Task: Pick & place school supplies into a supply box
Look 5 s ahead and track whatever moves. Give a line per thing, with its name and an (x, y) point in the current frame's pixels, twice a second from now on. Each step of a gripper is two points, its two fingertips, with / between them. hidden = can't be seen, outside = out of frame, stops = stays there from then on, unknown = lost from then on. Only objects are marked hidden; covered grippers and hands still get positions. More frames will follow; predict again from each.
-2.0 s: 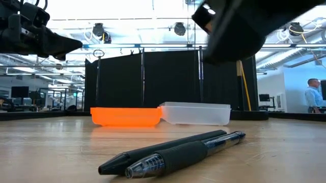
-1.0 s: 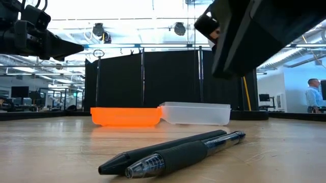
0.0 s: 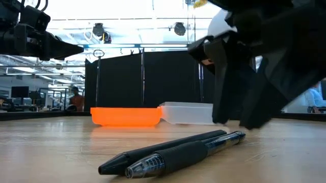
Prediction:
clear pen with black grip: (185, 154) (179, 150) (214, 150) (243, 140) (247, 93) (206, 48) (196, 71) (181, 77) (180, 91) (184, 101) hidden
robot's right gripper: (228, 110)/(208, 109) outside/(208, 181) outside (291, 175)/(285, 173) (271, 101)/(266, 101) (205, 44)/(203, 44) (199, 67)/(197, 67) (183, 73)/(181, 73) (181, 87)/(179, 87) (182, 104)/(181, 104) (184, 108)/(178, 106)

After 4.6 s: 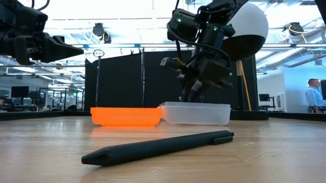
robot's left gripper: (83, 52)/(82, 53) (83, 53)/(82, 53) (84, 49)/(84, 48) (86, 58)/(85, 56) (86, 61)/(86, 60) (90, 45)/(89, 43) (116, 29)/(116, 27) (156, 28)/(158, 23) (183, 64)/(190, 57) (207, 66)/(212, 60) (188, 91)/(218, 61)
robot's right gripper: (184, 106)/(182, 106) (183, 108)/(174, 104) (174, 28)/(171, 28) (209, 14)/(209, 15) (246, 1)/(246, 1) (247, 8)/(247, 8) (248, 6)/(248, 6) (270, 0)/(270, 0) (270, 4)/(270, 4) stops

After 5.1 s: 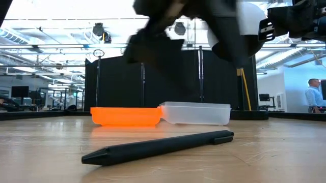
matte black pen: (158, 147) (158, 147) (158, 147) (158, 147) (158, 147) (158, 147) (160, 143) (165, 138) (163, 135) (243, 127) (292, 128)
robot's left gripper: (191, 92)/(229, 62) (247, 62)/(310, 5) (143, 67)/(190, 27) (150, 90)/(196, 62) (155, 115)/(180, 112) (116, 113)/(135, 109) (117, 147)/(134, 166) (133, 143)/(146, 154) (147, 155)/(150, 156) (201, 91)/(202, 90) (210, 80)/(210, 80)
robot's right gripper: (269, 7)/(269, 7) (269, 9)/(269, 9) (269, 9)/(269, 9) (269, 9)/(269, 9) (269, 9)/(269, 9) (268, 11)/(268, 11) (257, 20)/(257, 20) (257, 22)/(257, 22) (258, 22)/(258, 22) (258, 22)/(258, 22) (258, 30)/(258, 30)

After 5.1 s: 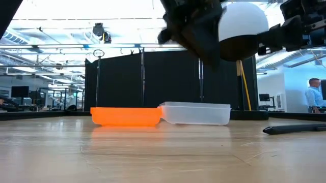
matte black pen: (299, 129) (299, 129) (299, 129) (299, 129) (299, 129) (299, 129) (299, 129) (305, 130) (285, 116) (248, 98) (210, 85)
robot's left gripper: (217, 71)/(217, 71) outside outside (90, 19)/(90, 19) (94, 24)/(94, 23) (99, 40)/(99, 39) (99, 42)/(98, 41) (98, 43)/(98, 42) stops
robot's right gripper: (258, 31)/(258, 31) (259, 45)/(259, 45) (255, 29)/(255, 29) (245, 52)/(245, 52) (287, 72)/(287, 72) (307, 81)/(291, 81) (309, 121)/(280, 118) (319, 161)/(300, 156) (304, 147)/(300, 146) (242, 84)/(239, 83) (210, 85)/(208, 84)

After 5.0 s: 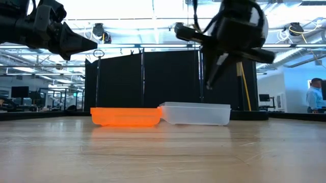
matte black pen: (210, 85) (190, 91) (191, 101) hidden hidden hidden hidden hidden hidden hidden hidden
robot's left gripper: (98, 45)/(98, 44) (98, 46)/(98, 45) (98, 44)/(98, 43) (99, 38)/(99, 38) (99, 39)/(99, 39) (96, 49)/(96, 48) (91, 20)/(91, 20) (87, 12)/(87, 11) (85, 26)/(85, 26) (91, 39)/(91, 39) (81, 24)/(81, 24)
robot's right gripper: (210, 85)/(208, 84) (181, 84)/(179, 84) (185, 108)/(184, 108) (191, 111)/(183, 107) (186, 50)/(181, 48) (218, 1)/(217, 2) (245, 6)/(245, 6) (249, 18)/(249, 18) (260, 29)/(260, 29) (259, 39)/(259, 39) (259, 40)/(259, 40)

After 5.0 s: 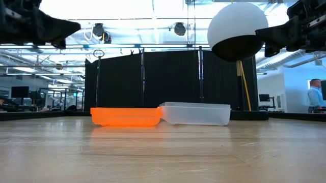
robot's left gripper: (81, 24)/(81, 24) (79, 24)/(79, 24) (84, 37)/(83, 37) (76, 43)/(76, 43) (76, 48)/(76, 48) (76, 48)/(76, 48) stops
robot's right gripper: (259, 40)/(259, 40) (260, 36)/(260, 36) (260, 33)/(260, 33) (260, 48)/(260, 48) (258, 54)/(258, 54) stops

